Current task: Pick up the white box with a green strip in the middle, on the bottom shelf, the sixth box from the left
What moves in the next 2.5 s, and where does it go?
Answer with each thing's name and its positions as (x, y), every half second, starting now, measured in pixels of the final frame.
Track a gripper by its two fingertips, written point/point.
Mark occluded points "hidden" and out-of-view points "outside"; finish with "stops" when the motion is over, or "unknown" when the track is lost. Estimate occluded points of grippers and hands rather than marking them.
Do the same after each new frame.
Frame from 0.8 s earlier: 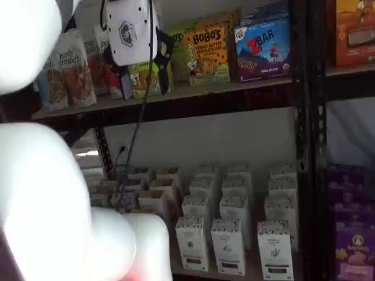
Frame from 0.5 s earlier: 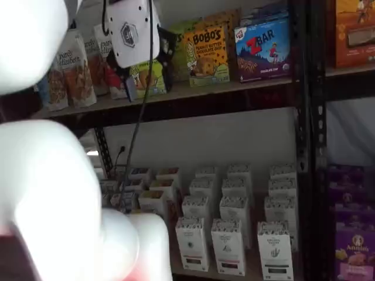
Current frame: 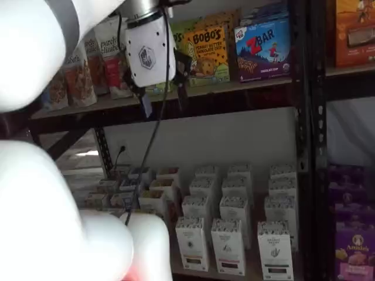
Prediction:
gripper: (150, 111)/(183, 104) (172, 149)/(203, 145) (193, 182)/(222, 181) (210, 205)/(239, 202) (218, 221)/(245, 219) (223, 234)/(250, 234)

